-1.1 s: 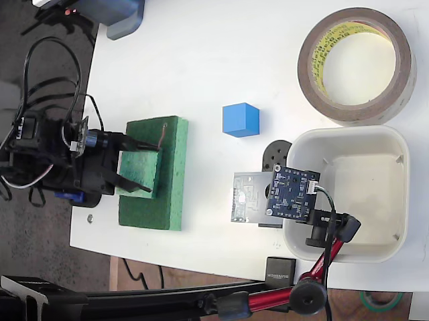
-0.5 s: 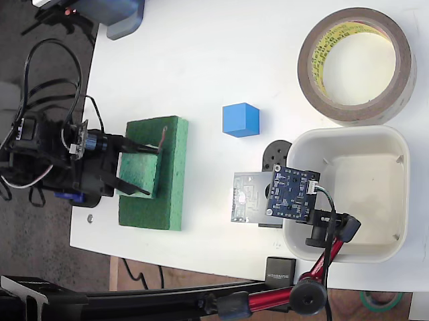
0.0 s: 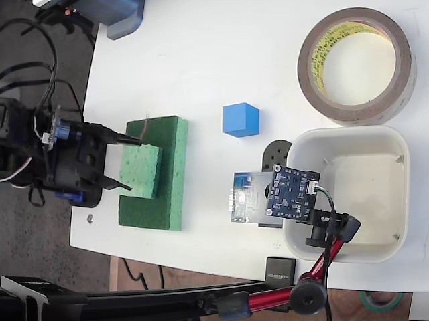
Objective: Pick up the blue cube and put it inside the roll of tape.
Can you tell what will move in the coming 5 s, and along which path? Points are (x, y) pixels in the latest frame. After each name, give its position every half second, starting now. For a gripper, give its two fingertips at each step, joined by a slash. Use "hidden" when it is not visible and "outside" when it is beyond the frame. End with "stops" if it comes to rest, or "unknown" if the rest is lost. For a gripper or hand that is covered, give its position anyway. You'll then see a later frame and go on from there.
blue cube: (241, 120) (241, 120) (241, 120) (241, 120) (241, 122) (240, 114) (271, 37) (327, 49) (353, 55) (361, 55) (361, 55)
black gripper: (141, 142)/(131, 189) (178, 126)/(171, 170) (215, 109)/(211, 152) (244, 98)/(243, 137) (247, 105)/(247, 141) (245, 96)/(246, 130) (274, 20)/(280, 57) (328, 31)/(337, 68) (337, 39)/(343, 80) (278, 72)/(277, 116) (185, 125)/(177, 168)

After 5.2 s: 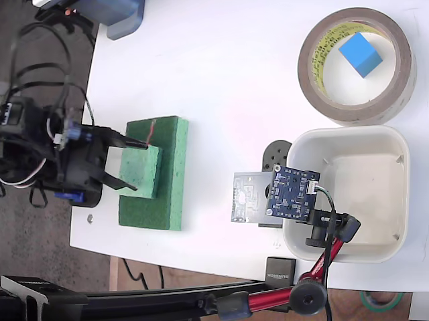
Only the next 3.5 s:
black gripper: (148, 146)/(137, 189) (153, 149)/(142, 192) (157, 153)/(147, 195) stops

